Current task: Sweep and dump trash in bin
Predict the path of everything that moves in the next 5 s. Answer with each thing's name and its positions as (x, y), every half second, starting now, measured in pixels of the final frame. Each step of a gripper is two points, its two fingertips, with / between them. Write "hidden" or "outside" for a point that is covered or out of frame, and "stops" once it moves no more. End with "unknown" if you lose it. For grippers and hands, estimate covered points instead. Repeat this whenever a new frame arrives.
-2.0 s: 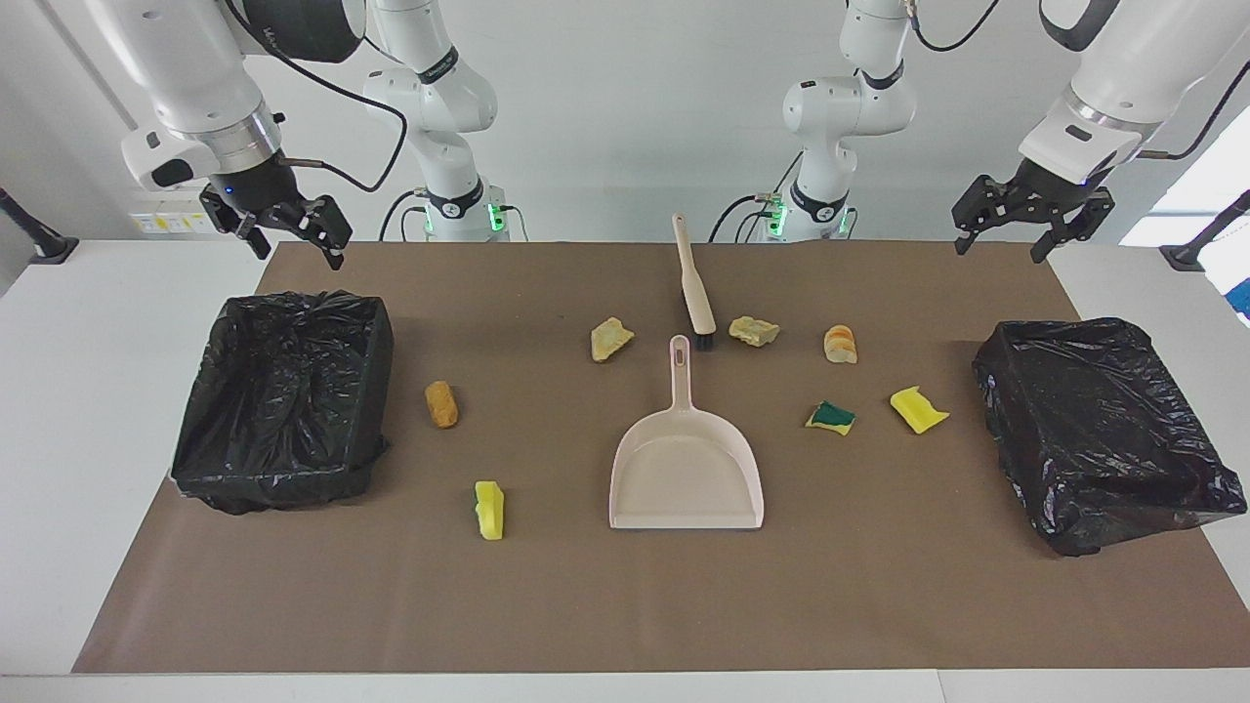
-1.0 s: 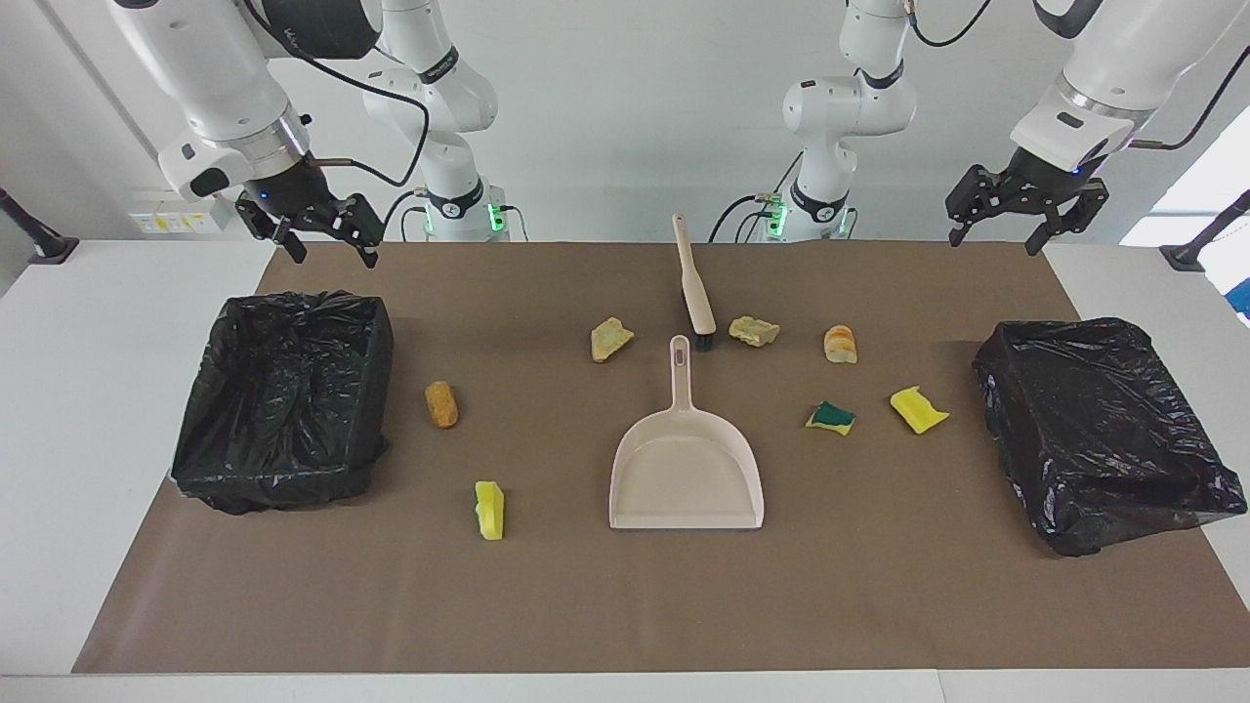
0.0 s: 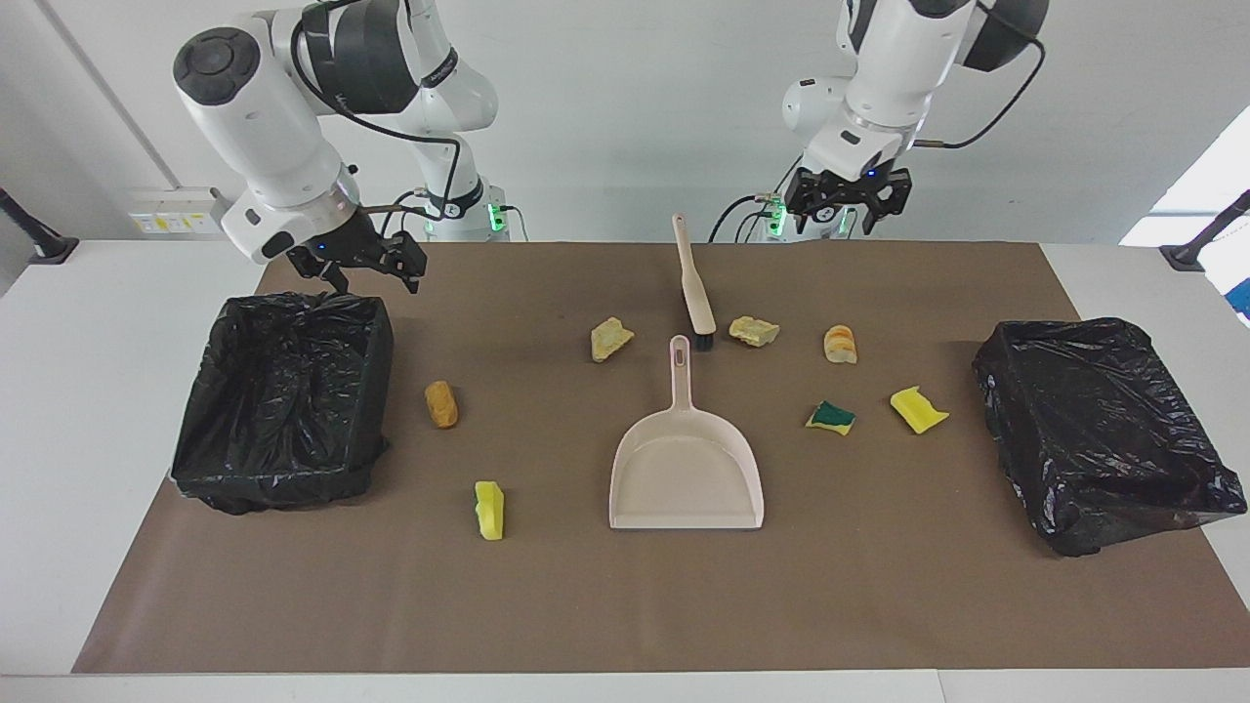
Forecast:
beige hand brush: (693, 289) (693, 289) (693, 289) (693, 289) (693, 289) (693, 289) (693, 288) (693, 287) (753, 309) (883, 352) (941, 382)
robot's left gripper: (759, 227)/(817, 227) (690, 233)/(740, 234) (671, 245)/(716, 242) (679, 251)/(698, 251) (680, 250)/(692, 250) (681, 250)/(694, 249) (681, 251)/(697, 250) (683, 252)/(695, 252) (732, 265)/(745, 264) (868, 309)/(882, 308) (940, 346)/(955, 345)
robot's right gripper: (364, 304)/(427, 303) (458, 385)/(516, 388) (558, 407)/(612, 418) (579, 409)/(633, 421) (583, 407)/(637, 419) (584, 407)/(639, 418) (585, 407)/(639, 418) (585, 407)/(639, 418) (598, 411)/(653, 421) (643, 391)/(698, 399) (658, 379)/(707, 382)

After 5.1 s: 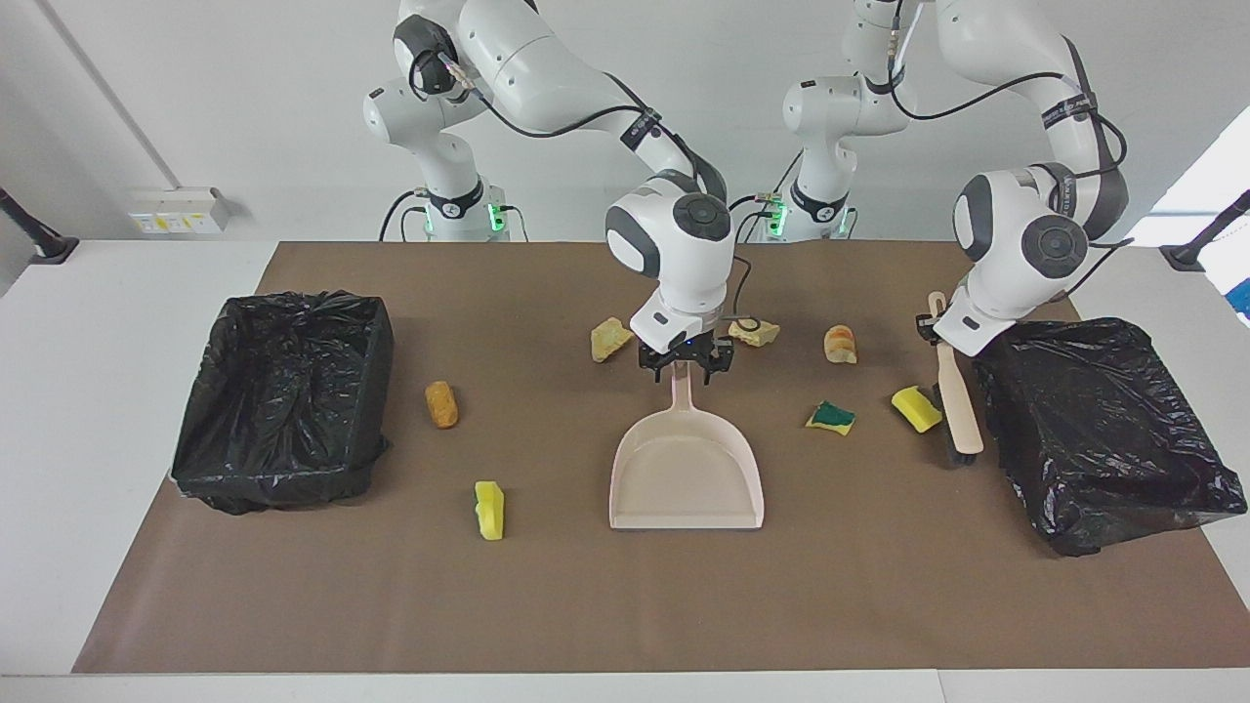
beige dustpan: (685, 461) (685, 463) (691, 460) (685, 432) (668, 395) (657, 375) (661, 368) (664, 374) (664, 383) stops
beige hand brush: (953, 389) (896, 385) (864, 381) (854, 353) (865, 320) (857, 319) (804, 320) (758, 321) (722, 322) (704, 336) (770, 364)
crumpled pale yellow food piece: (754, 332) (754, 332) (754, 332) (754, 332) (754, 332) (754, 332) (743, 332) (714, 336) (680, 343) (660, 351) (654, 353)
orange and cream bread piece: (840, 344) (840, 344) (840, 344) (840, 344) (840, 344) (840, 344) (791, 345) (748, 346) (715, 347) (690, 352) (690, 351)
green and yellow sponge piece: (830, 418) (830, 418) (818, 419) (803, 420) stops
yellow sponge piece: (916, 408) (863, 393) (831, 390) (818, 379) (828, 369) (828, 369) (789, 382) (760, 393) (740, 402) stops
robot's left gripper: (935, 343)/(950, 342) (887, 331)/(902, 331) (837, 327)/(851, 327) (833, 287)/(847, 283) (832, 271)/(844, 265) (819, 279)/(831, 273) (779, 277)/(792, 274) (749, 279)/(762, 278) (713, 278)/(726, 278) (680, 289)/(693, 290) (747, 318)/(760, 317)
robot's right gripper: (659, 380)/(704, 382) (670, 385)/(687, 385) (660, 379)/(678, 376) (624, 355)/(639, 347) (593, 357)/(600, 342) (581, 362)/(582, 346) (595, 360)/(594, 345) (593, 363)/(592, 348) (591, 383)/(591, 369) stops

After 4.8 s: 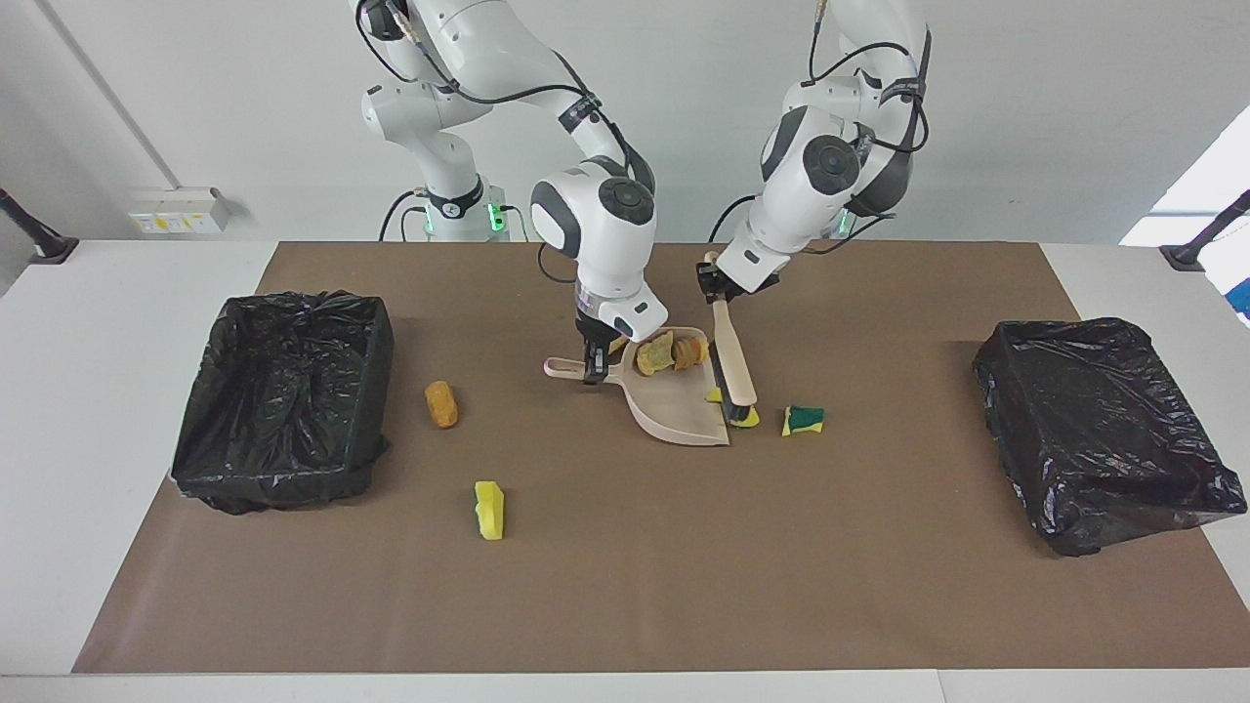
beige dustpan: (664, 387) (664, 387) (664, 387) (664, 387) (664, 387) (663, 387) (637, 383) (578, 369) (463, 367) (297, 360) (218, 347)
beige hand brush: (728, 350) (851, 391) (861, 404) (789, 393) (707, 362) (708, 362) (744, 322) (725, 301) (691, 273) (672, 273) (668, 273)
crumpled pale yellow food piece: (654, 353) (654, 353) (654, 353) (654, 353) (654, 353) (652, 353) (625, 350) (568, 334) (462, 326) (311, 322) (257, 320)
orange and cream bread piece: (689, 351) (691, 351) (691, 351) (691, 351) (686, 351) (685, 351) (664, 346) (609, 329) (507, 324) (360, 329) (305, 337)
green and yellow sponge piece: (803, 420) (803, 420) (803, 420) (759, 422) (678, 402) (669, 402) (641, 400) (582, 389) (472, 389) (308, 384) (245, 381)
yellow sponge piece: (736, 404) (736, 404) (736, 404) (724, 402) (657, 386) (648, 387) (617, 383) (558, 369) (449, 367) (287, 360) (230, 357)
robot's left gripper: (709, 301)/(722, 302) (830, 350)/(844, 348) (825, 355)/(839, 355) (746, 332)/(760, 334) (695, 308)/(709, 310) (708, 312)/(722, 312) (727, 273)/(741, 273) (691, 235)/(704, 233) (661, 232)/(674, 231) stops
robot's right gripper: (589, 384)/(589, 370) (589, 384)/(589, 370) (589, 384)/(589, 370) (589, 384)/(589, 370) (589, 384)/(589, 370) (585, 386)/(585, 372) (556, 386)/(557, 370) (447, 370)/(449, 353) (300, 364)/(306, 346) (158, 339)/(167, 321) (111, 324)/(120, 305)

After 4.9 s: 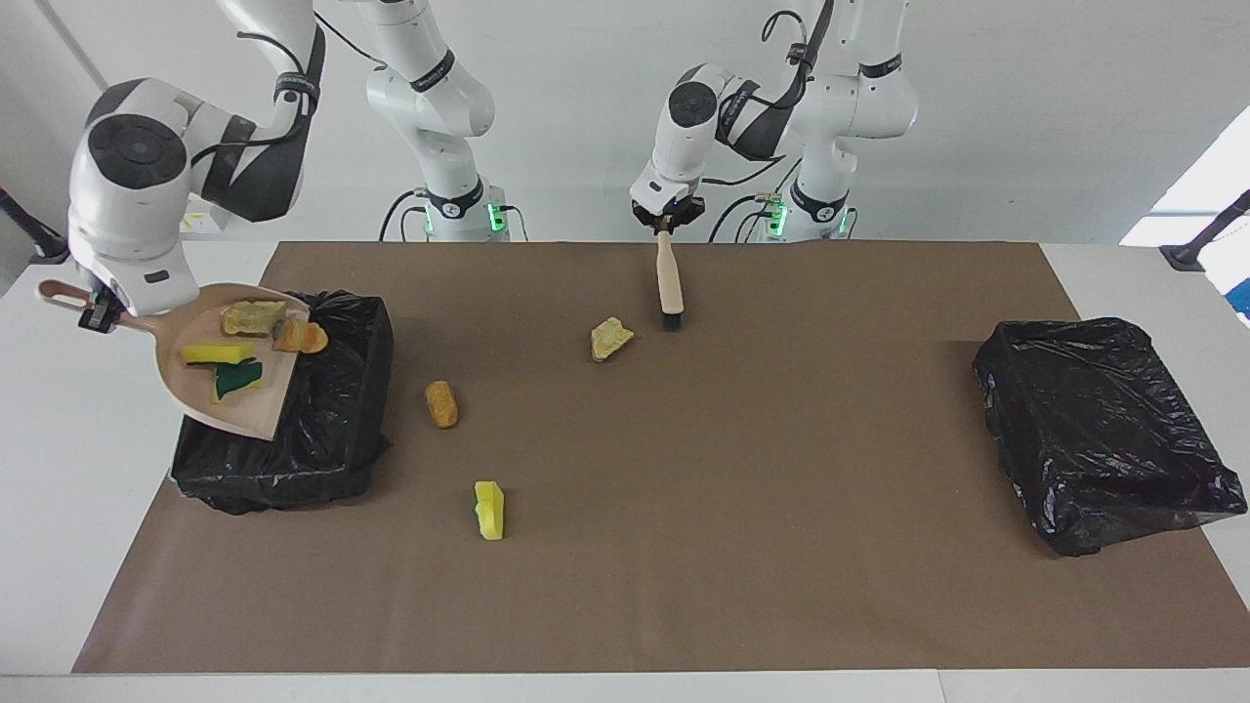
beige dustpan: (219, 353) (215, 323) (211, 292) (317, 346) (439, 415) (515, 457) (559, 469) (635, 477) (682, 483) stops
crumpled pale yellow food piece: (252, 316) (280, 335) (307, 354) stops
orange and cream bread piece: (301, 336) (325, 344) (348, 351) stops
green and yellow sponge piece: (238, 379) (272, 390) (305, 402) stops
yellow sponge piece: (219, 353) (275, 373) (331, 393) stops
robot's left gripper: (654, 234)/(666, 233) (657, 237)/(669, 237) (643, 248)/(679, 248) (675, 262)/(727, 267) (793, 283)/(856, 287) (887, 268)/(958, 274) (887, 257)/(959, 265) (901, 250)/(973, 256) (910, 250)/(982, 255) (910, 246)/(981, 251) (872, 274)/(942, 281)
robot's right gripper: (106, 323)/(116, 304) (96, 306)/(104, 287) (70, 248)/(80, 229) (194, 293)/(207, 276) (349, 346)/(364, 332) (480, 391)/(497, 382) (584, 401)/(601, 396) (650, 402)/(668, 402) (662, 401)/(688, 401) (649, 375)/(705, 374) (648, 303)/(701, 299)

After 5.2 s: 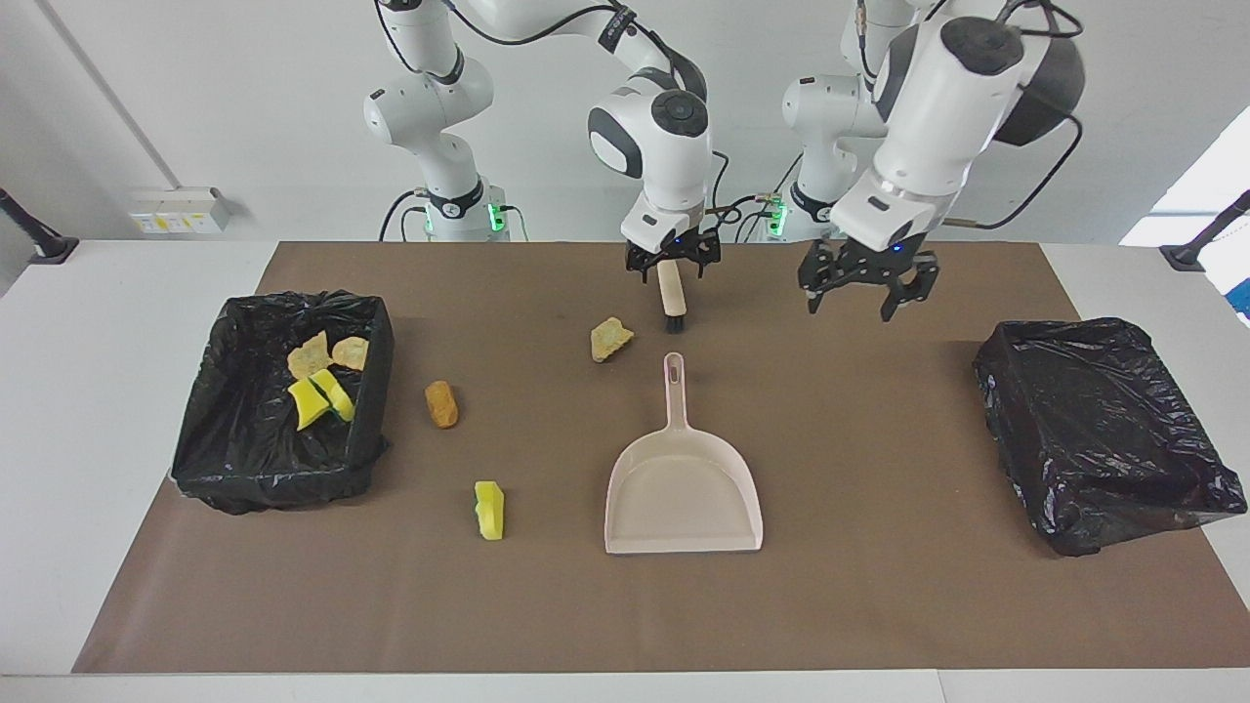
beige dustpan: (682, 484) (682, 484) (682, 484) (682, 484) (680, 488) (693, 483) (723, 467) (744, 423) (737, 394) (733, 371) (725, 353)
beige hand brush: (670, 273) (670, 273) (670, 273) (670, 273) (665, 272) (656, 272) (643, 273) (542, 344) (422, 383) (420, 385) (499, 372)
orange-brown nugget: (441, 404) (441, 404) (441, 404) (441, 404) (441, 404) (441, 404) (441, 404) (441, 404) (441, 404) (441, 404) (526, 385)
robot's left gripper: (817, 309)/(884, 316) (702, 373)/(760, 378) (654, 395)/(709, 401) (650, 407)/(697, 412) (666, 413)/(684, 415) (714, 405)/(733, 410) (780, 379)/(796, 390) (805, 371)/(816, 387) (800, 352)/(808, 368) (790, 327)/(797, 342) (784, 314)/(791, 328)
robot's right gripper: (646, 286)/(697, 281) (640, 246)/(687, 243) (638, 232)/(682, 232) (638, 232)/(681, 232) (650, 237)/(667, 237) (655, 238)/(668, 238) (613, 234)/(627, 234) (538, 288)/(553, 289) (416, 327)/(433, 327) (414, 330)/(429, 330) (486, 324)/(500, 323)

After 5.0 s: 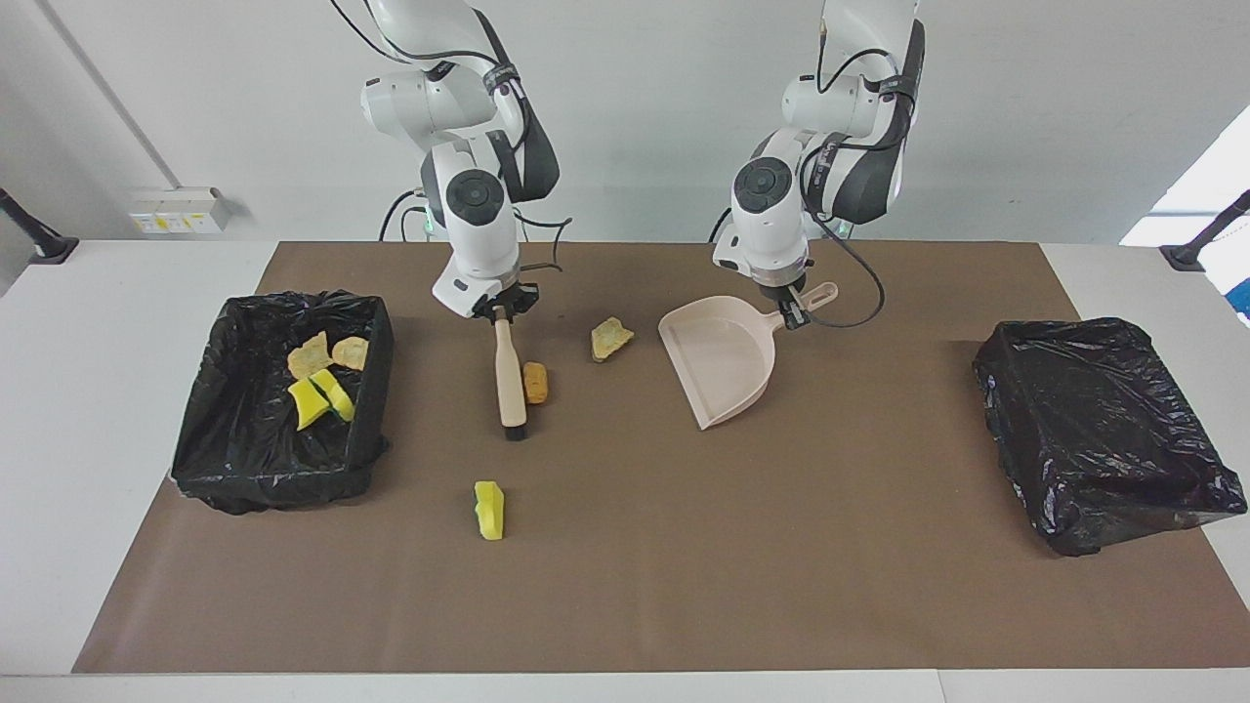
beige hand brush: (508, 371) (597, 346) (636, 330) (611, 343) (489, 409) (448, 453) (501, 448) (563, 413) (609, 357) (604, 347) (650, 334)
pale yellow food wedge: (611, 340) (621, 330) (634, 326) (634, 326) (637, 325) (643, 324) stops
orange-brown nugget: (535, 383) (627, 371) (667, 364) (680, 363) (660, 367) (646, 371) (647, 371) (649, 371) (649, 371) (654, 370) (678, 363)
narrow yellow sponge piece: (488, 510) (488, 510) (488, 510) (488, 510) (488, 510) (490, 510) (511, 503) (559, 473) (620, 410) (610, 401) (639, 387)
robot's right gripper: (495, 322)/(510, 320) (576, 300)/(589, 297) (664, 264)/(676, 259) (600, 283)/(614, 279) (479, 350)/(495, 347) (418, 401)/(435, 399) (494, 392)/(509, 388) (575, 342)/(589, 336) (572, 307)/(586, 301) (577, 298)/(591, 293) (636, 292)/(649, 289)

